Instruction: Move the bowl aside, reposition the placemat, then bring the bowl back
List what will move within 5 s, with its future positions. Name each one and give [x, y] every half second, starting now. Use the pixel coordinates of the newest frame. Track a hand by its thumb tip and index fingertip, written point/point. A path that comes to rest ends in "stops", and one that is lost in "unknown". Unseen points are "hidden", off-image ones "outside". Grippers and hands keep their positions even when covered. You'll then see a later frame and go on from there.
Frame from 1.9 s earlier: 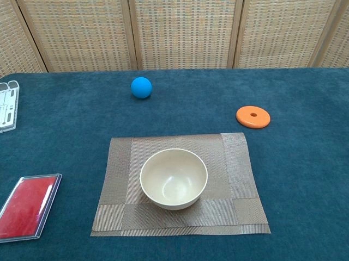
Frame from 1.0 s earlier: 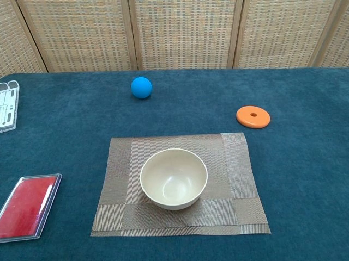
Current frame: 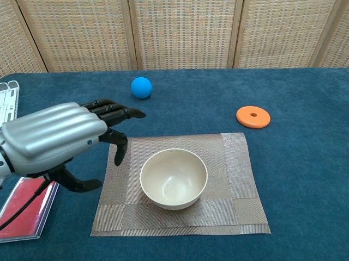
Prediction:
cream bowl: [173, 179] [173, 179] [173, 179] [157, 159] [78, 129] [35, 133] [25, 141] [26, 144] stops
left robot hand: [100, 183]/[117, 164] [123, 200]/[140, 182] [145, 202]/[153, 192] [134, 181]/[138, 176] [61, 151]/[62, 146] [18, 155]/[19, 149] [6, 157]/[22, 130] [22, 164]/[49, 124] [64, 199]/[81, 176] [91, 229]/[100, 218] [88, 228]/[96, 220]

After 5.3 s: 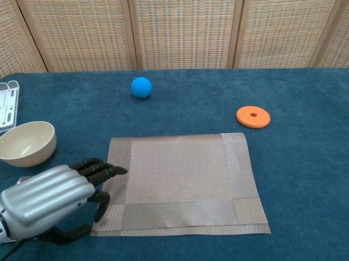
brown woven placemat: [179, 185] [180, 185] [181, 184] [180, 184] [177, 181] [176, 160] [178, 150] [178, 159] stops
left robot hand: [89, 227]/[97, 220] [92, 229]/[99, 223] [98, 226]/[103, 224] [100, 203]/[104, 201] [105, 129]/[109, 126] [115, 76]/[118, 72] [110, 70]/[117, 48] [84, 86]/[100, 33] outside outside outside

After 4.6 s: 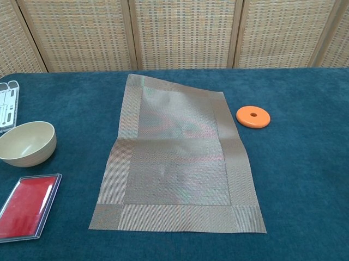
brown woven placemat: [178, 159] [178, 159] [178, 159] [177, 158] [174, 154] [173, 151] [173, 151] [176, 152] [191, 163] [232, 182] [258, 171]
right robot hand: outside [297, 232]/[254, 145] [260, 236]/[231, 156] [244, 234]/[219, 158] [240, 212]/[218, 155] [239, 198]/[231, 180] [241, 195]/[240, 188] [250, 196]/[251, 190] [285, 192]/[287, 185] [348, 177]/[348, 170] outside

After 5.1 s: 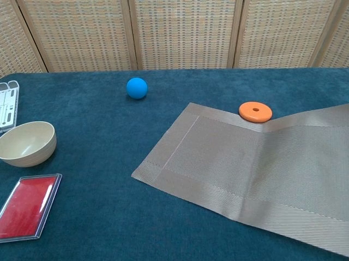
brown woven placemat: [263, 169] [261, 165] [261, 171] [261, 172] [261, 172] [261, 172] [261, 172] [262, 171] [264, 171] [265, 171] [256, 175]
left robot hand: outside outside outside [50, 140]/[83, 85] [99, 157]/[134, 110] [128, 183]/[166, 141] [127, 185]/[165, 145] [149, 180]/[180, 149] [168, 169]/[187, 154] [177, 157]/[183, 154] [162, 160]/[167, 158]

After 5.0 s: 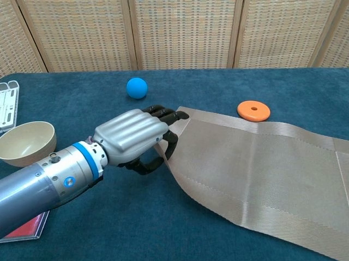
cream bowl: [26, 144] [26, 144] [26, 144] [26, 144] [26, 144] [26, 144] [26, 144] [26, 144] [27, 143] [34, 140] [46, 131]
brown woven placemat: [256, 175] [240, 189] [231, 197] [224, 199] [222, 200] stops
left robot hand: [162, 160]/[167, 158] [139, 196]/[146, 194] [133, 218]/[143, 215] [117, 235]/[139, 221] [80, 230]/[124, 186] outside outside [0, 155]/[0, 136] [3, 161]/[3, 143] [17, 162]/[18, 152] [32, 155]/[33, 148]

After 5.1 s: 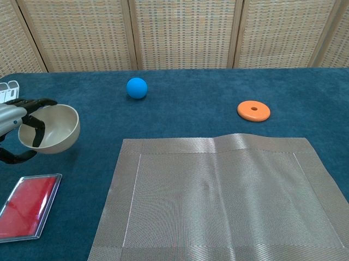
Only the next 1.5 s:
cream bowl: [49, 129] [127, 119] [206, 157] [210, 176]
left robot hand: [35, 152]/[36, 146] [108, 144]/[110, 138] [180, 180]/[185, 174] [185, 196]/[198, 184]

